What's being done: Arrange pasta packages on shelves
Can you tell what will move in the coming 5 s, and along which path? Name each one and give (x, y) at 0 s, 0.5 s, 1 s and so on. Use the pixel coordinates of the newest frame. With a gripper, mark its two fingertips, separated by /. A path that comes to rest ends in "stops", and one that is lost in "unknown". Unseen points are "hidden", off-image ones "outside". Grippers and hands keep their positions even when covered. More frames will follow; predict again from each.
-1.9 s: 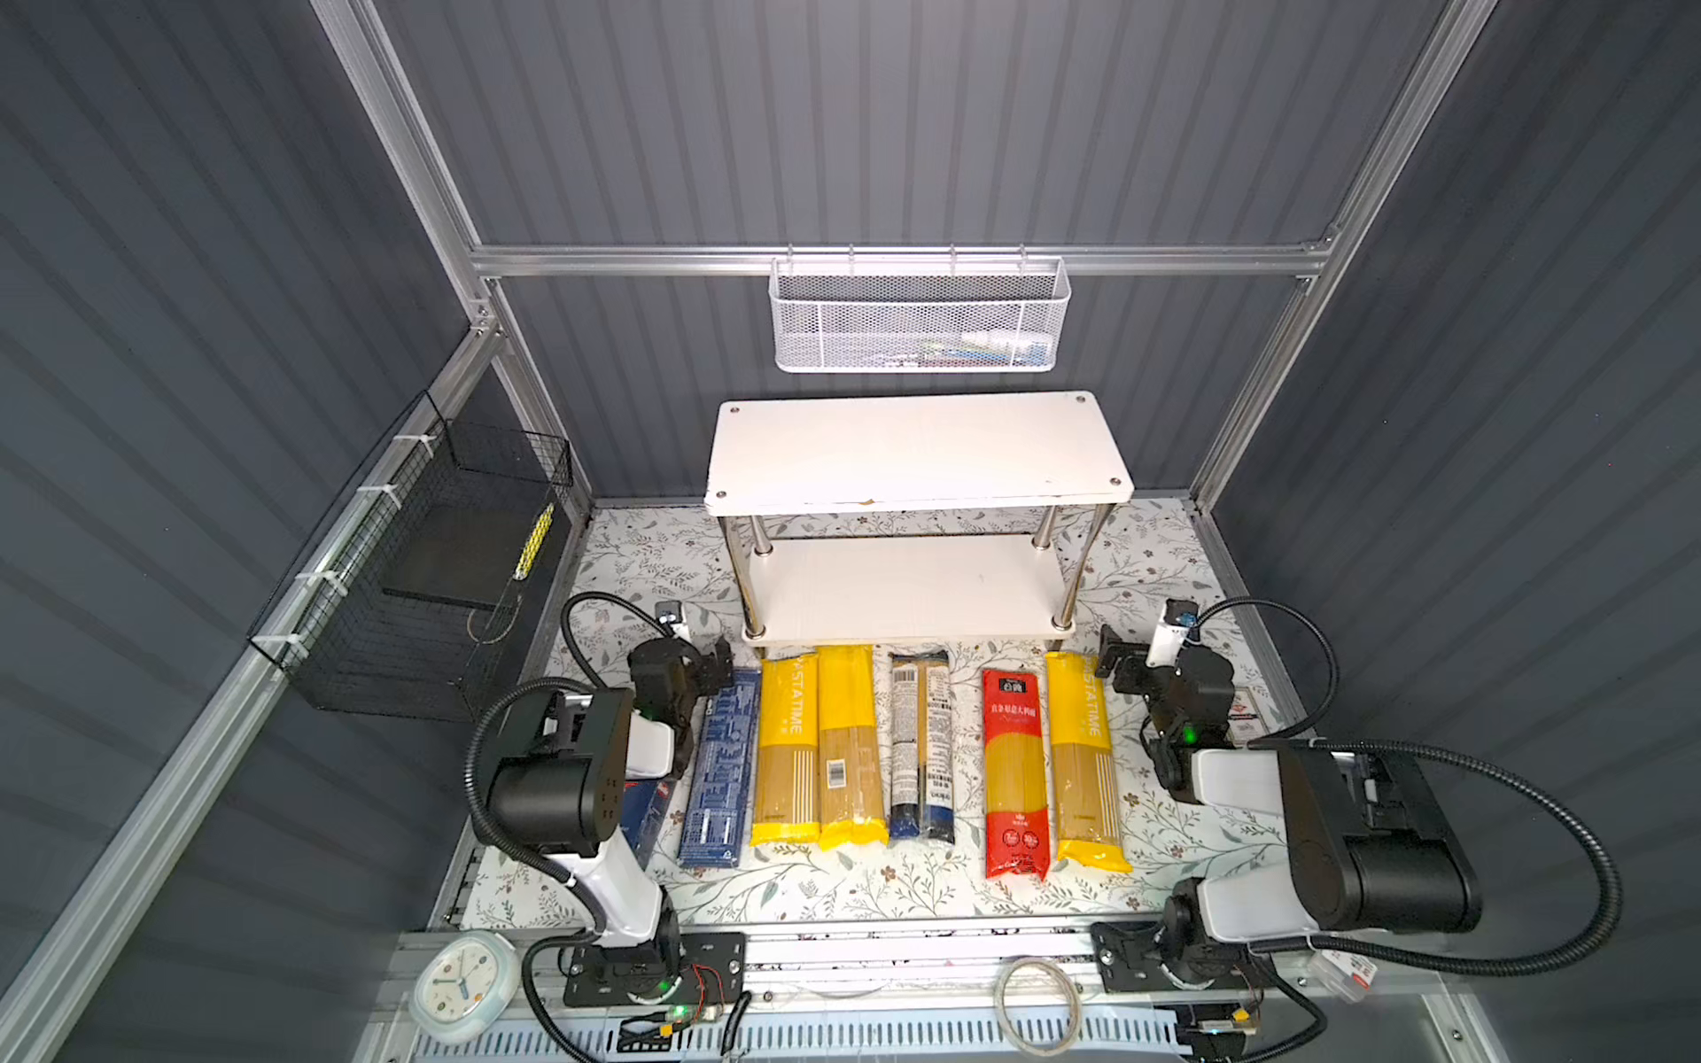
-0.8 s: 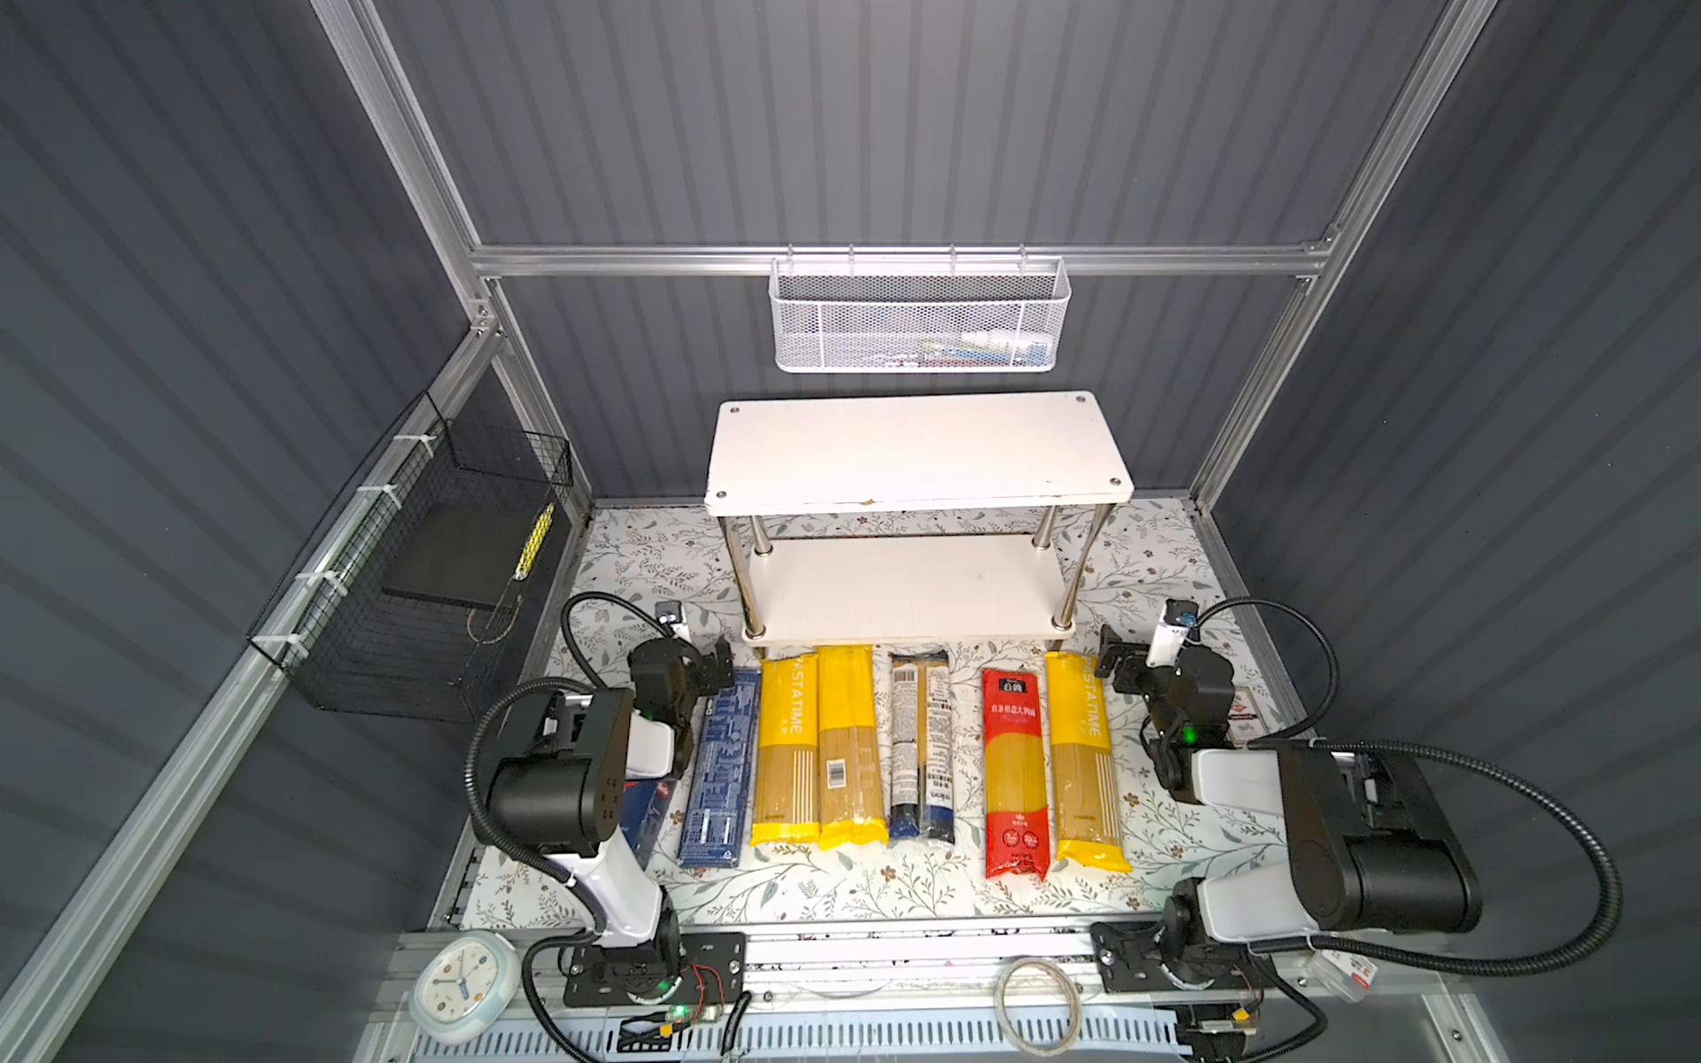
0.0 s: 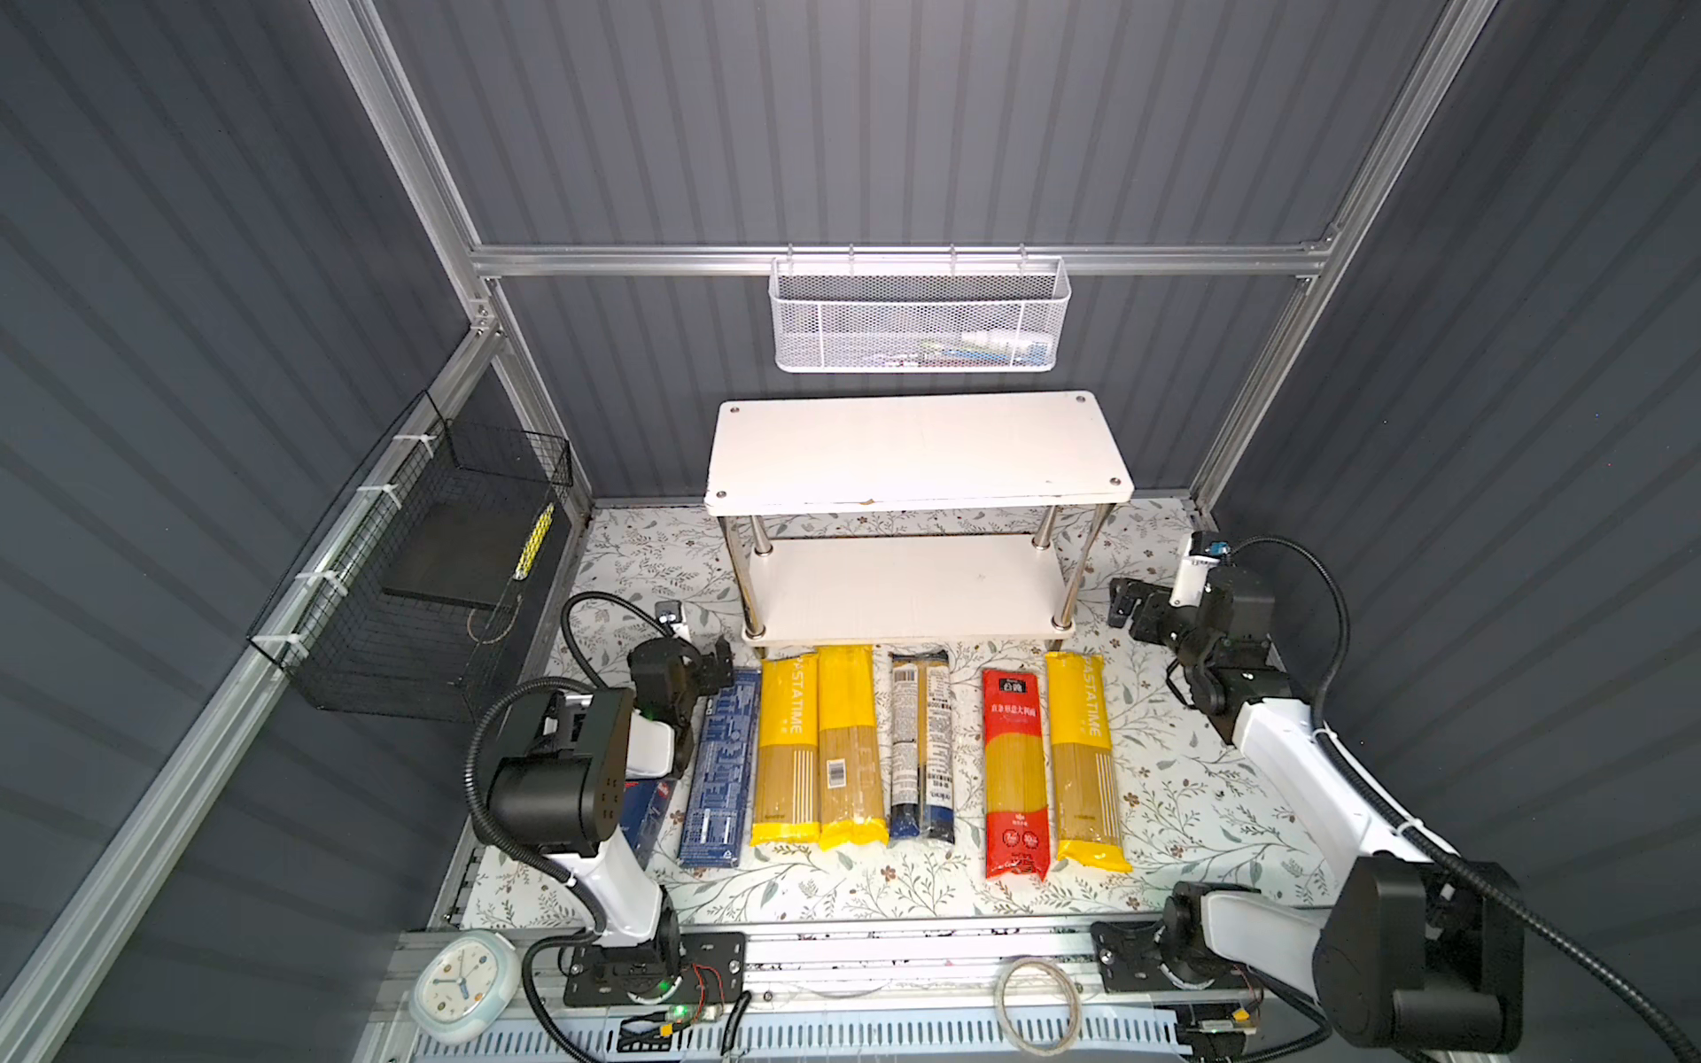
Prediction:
left gripper: (726, 640)/(718, 654) (740, 605)/(743, 633) (755, 651)/(754, 683) (757, 666)/(755, 698) stops
right gripper: (1108, 619)/(1114, 582) (1061, 687)/(1064, 648) (1051, 733)/(1058, 693) (1043, 757)/(1053, 715) (1039, 763)/(1055, 723) (1039, 765)/(1058, 728) (1039, 765)/(1062, 733) (1039, 770)/(1070, 742) (1046, 773)/(1073, 748) stops

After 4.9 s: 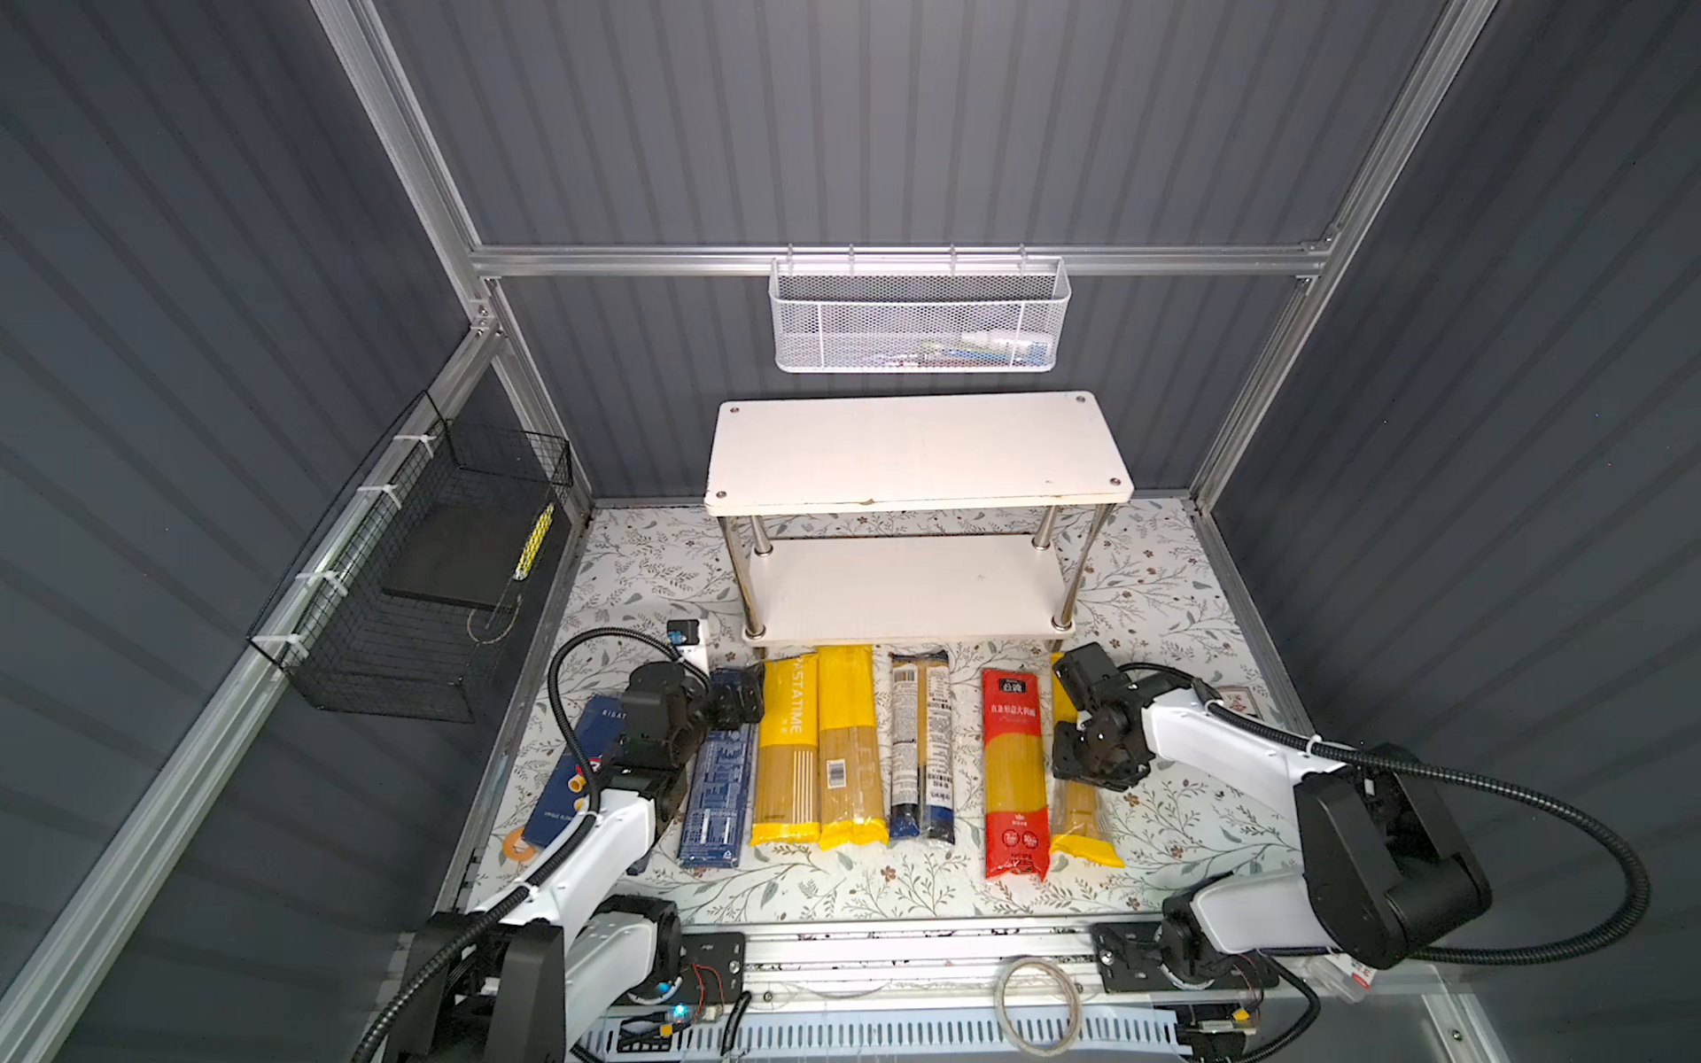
yellow spaghetti bag: (1082, 757) (1082, 755) (1071, 747) (1060, 739) (1049, 728) (1040, 715) (1029, 700) (1020, 689) (1029, 655) (1051, 596) (1075, 532)
right gripper: (1053, 771)/(1074, 747) (1058, 768)/(1076, 741) (1051, 761)/(1071, 735) (1045, 755)/(1065, 728) (1037, 742)/(1059, 718) (1028, 725)/(1051, 706) (1019, 708)/(1043, 694) (1014, 698)/(1038, 685) (1024, 666)/(1048, 653) (1043, 608)/(1067, 594) (1063, 544)/(1087, 529)

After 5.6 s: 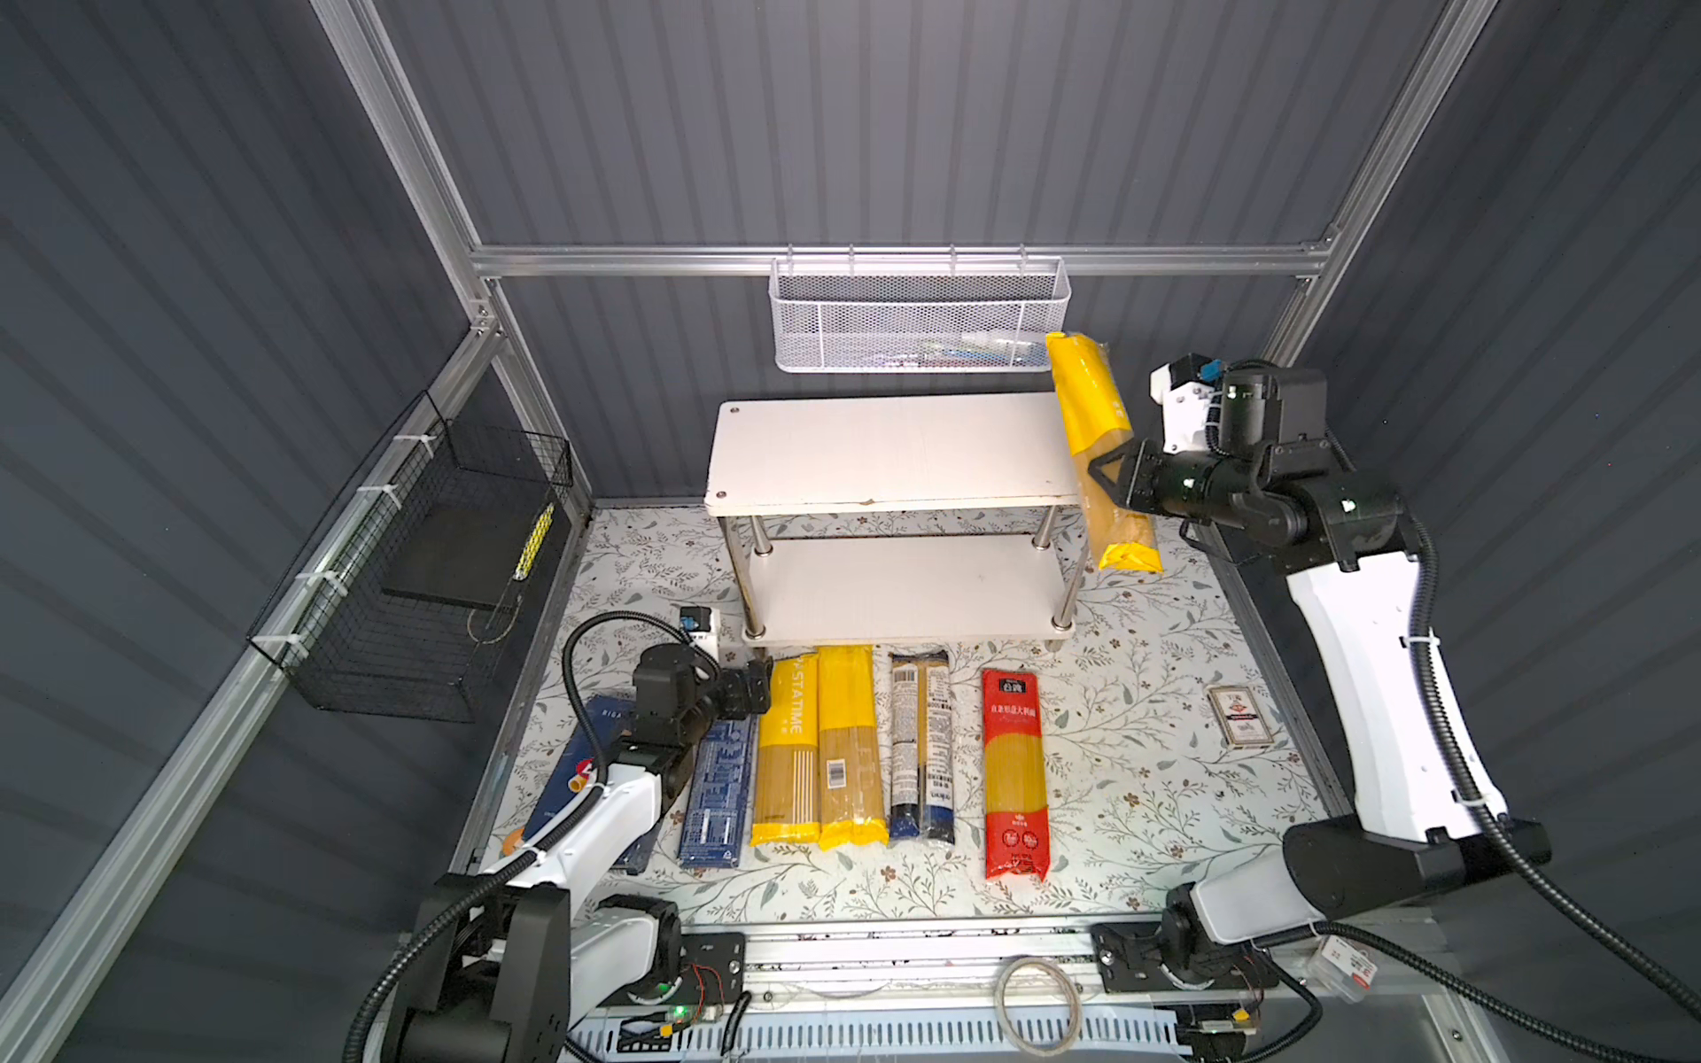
right gripper: (1087, 468)/(1111, 452) (1078, 454)/(1102, 438) (1070, 438)/(1097, 419) (1090, 456)/(1119, 455) (1096, 501)/(1128, 501) (1079, 527)/(1115, 514) (1076, 564)/(1112, 560) (1088, 652)/(1119, 672) (1070, 727)/(1103, 737) (1034, 767)/(1058, 746) (1012, 784)/(1030, 747)

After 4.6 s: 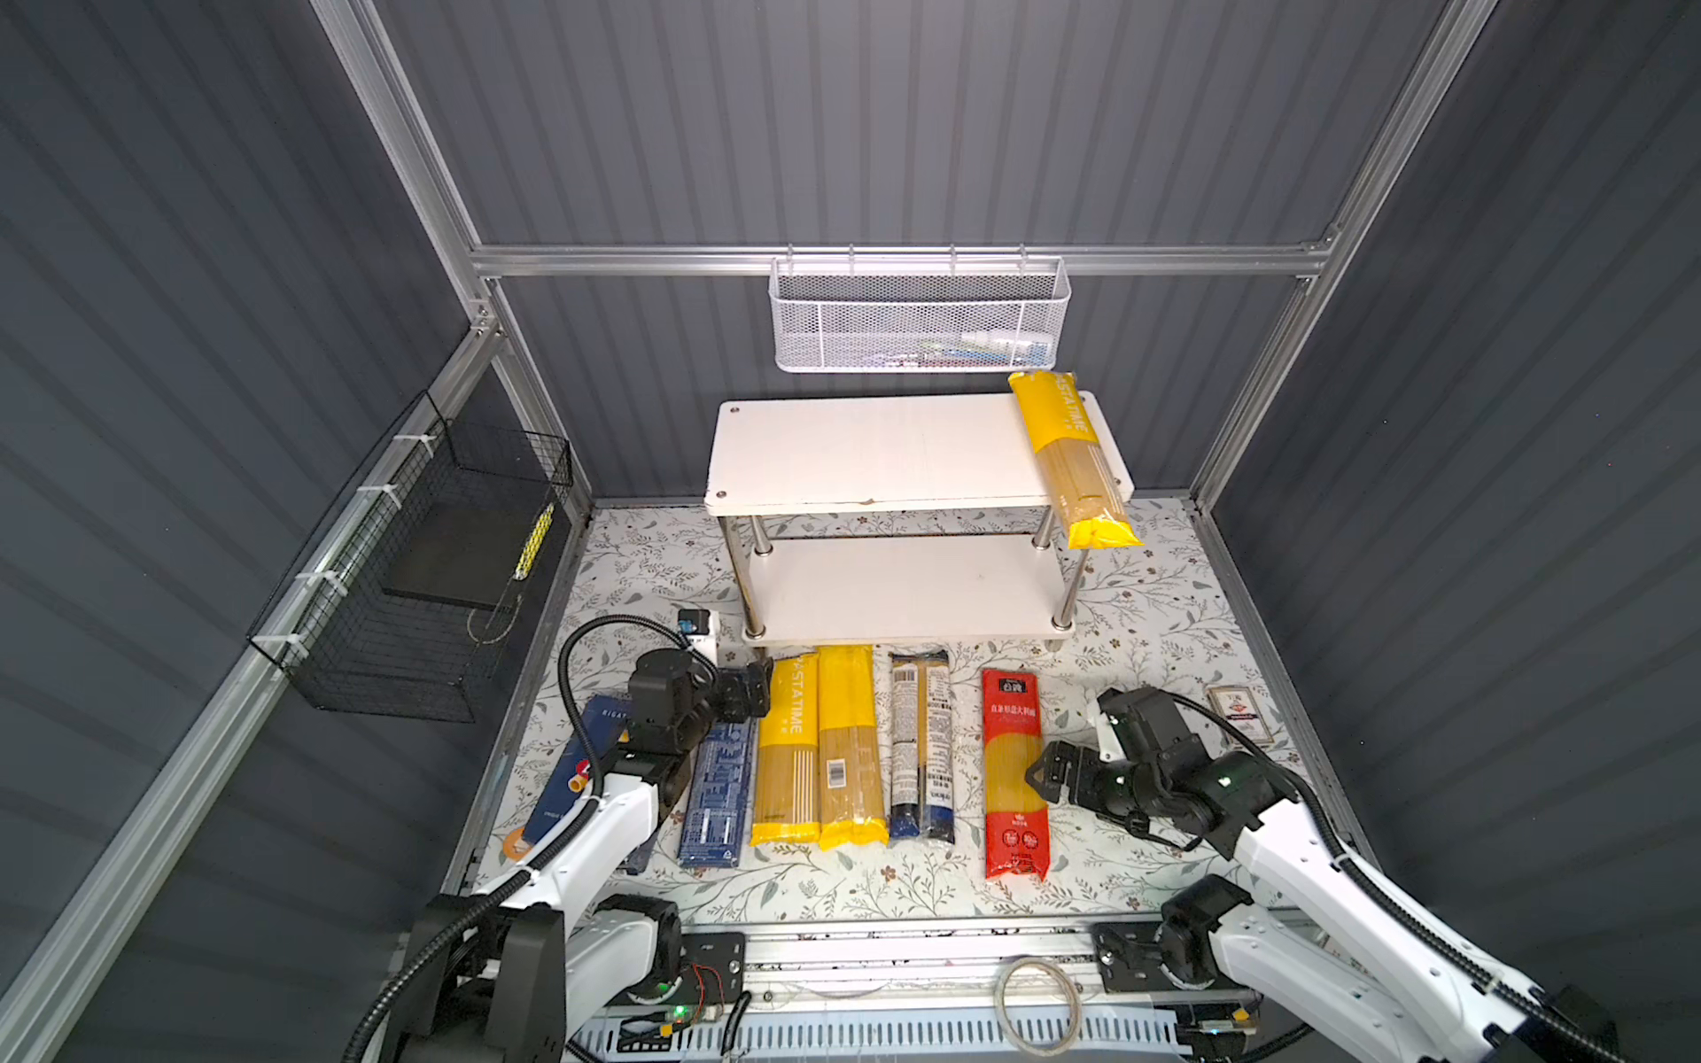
right gripper: (1026, 776)/(1047, 749) (1007, 787)/(1023, 747) (991, 794)/(1000, 747) (975, 792)/(989, 747) (973, 789)/(992, 747) (984, 789)/(1005, 752) (990, 789)/(1014, 755) (994, 787)/(1017, 755) (995, 790)/(1017, 759) (994, 791)/(1016, 763) (972, 759)/(998, 736)

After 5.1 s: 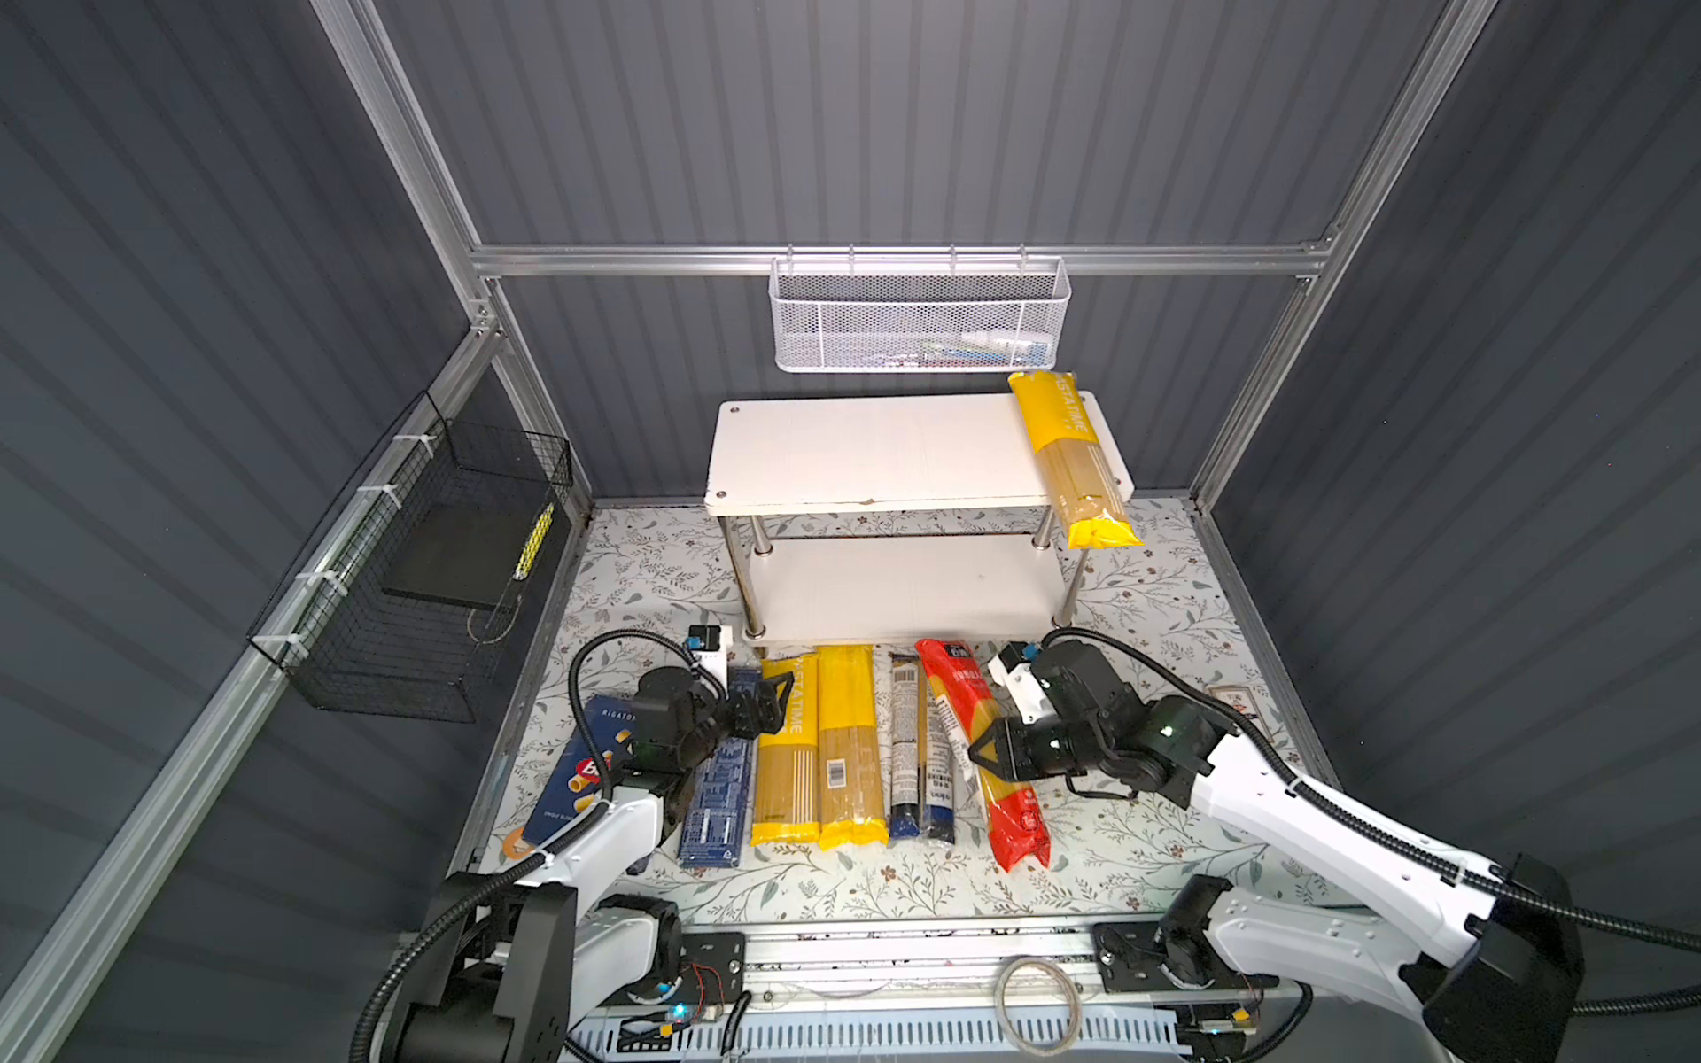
red spaghetti bag: (986, 752) (973, 723) (975, 699) (997, 619) (1017, 541) (1015, 490) (1024, 464) (1007, 461) (996, 465) (985, 469) (981, 470)
right gripper: (967, 752)/(994, 731) (954, 723)/(981, 704) (957, 699)/(983, 683) (977, 622)/(1005, 606) (996, 546)/(1025, 530) (996, 496)/(1025, 478) (1005, 471)/(1032, 452) (990, 460)/(1017, 439) (984, 442)/(1013, 420) (977, 423)/(1009, 402) (984, 486)/(1016, 465)

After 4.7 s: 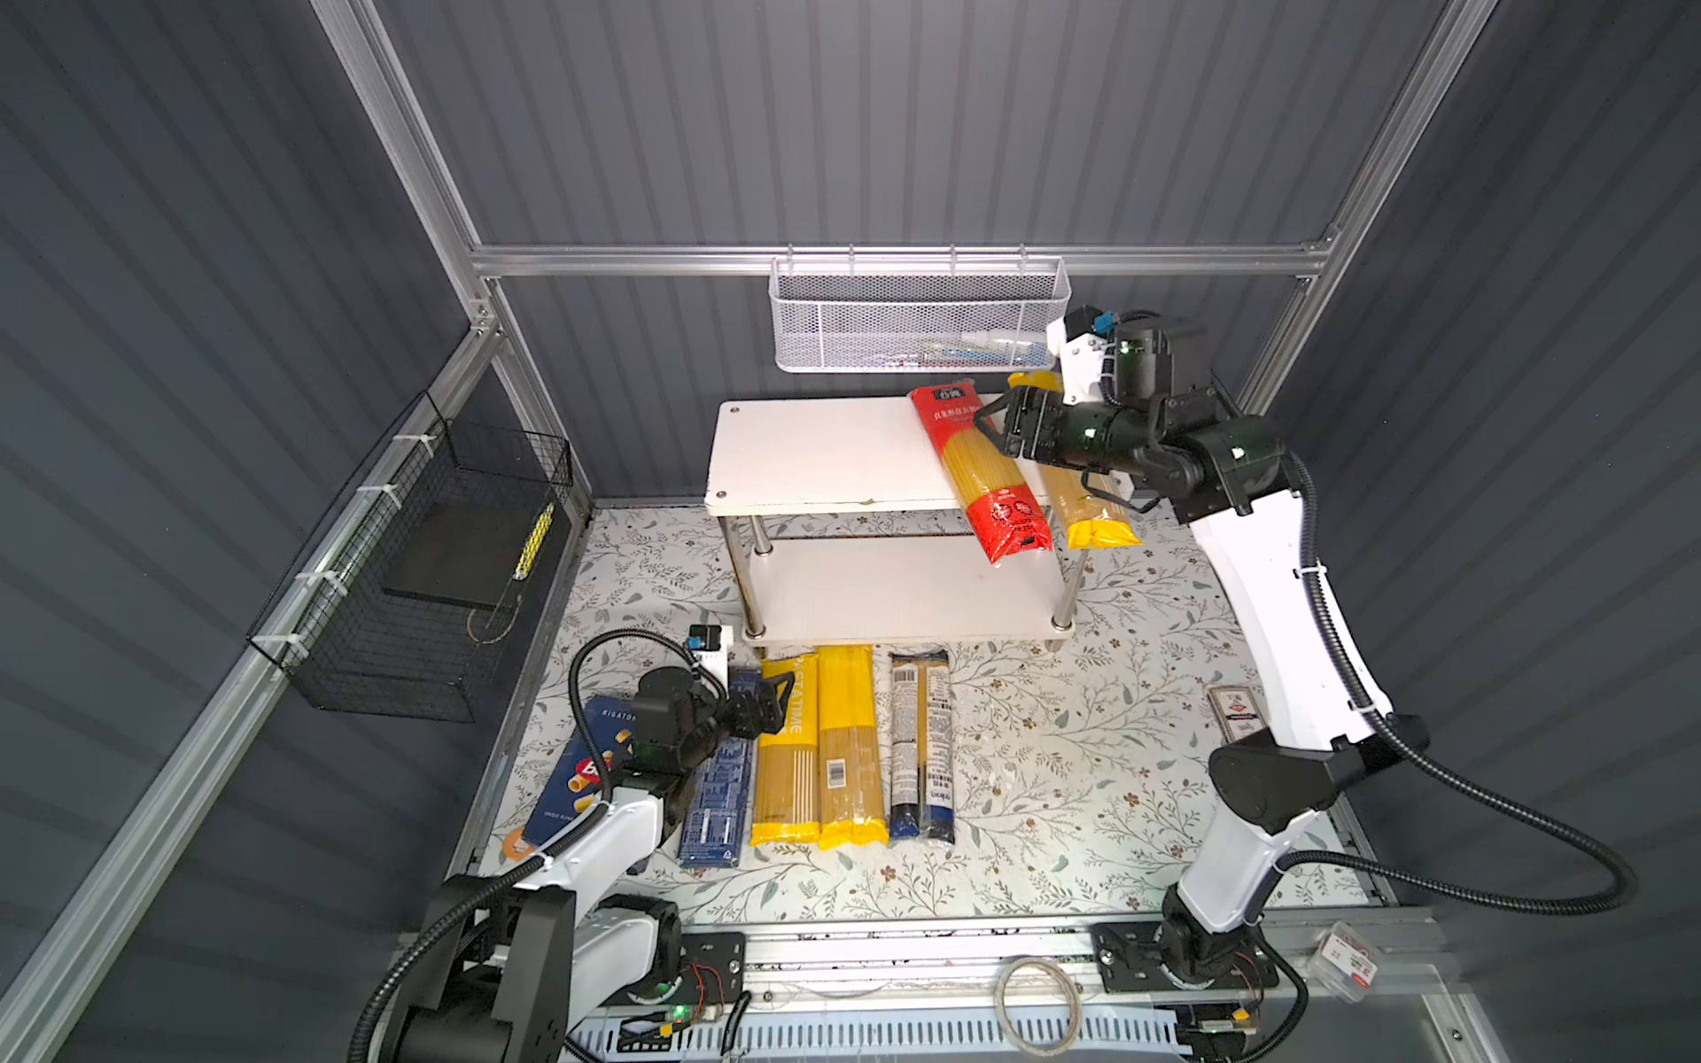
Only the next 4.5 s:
right gripper: (975, 417)/(1007, 396) (988, 520)/(1020, 499) (981, 552)/(1013, 532) (965, 559)/(998, 539) (953, 573)/(989, 555) (965, 619)/(1006, 621) (969, 707)/(1010, 713) (960, 738)/(993, 741) (966, 738)/(991, 726) (962, 774)/(975, 741)

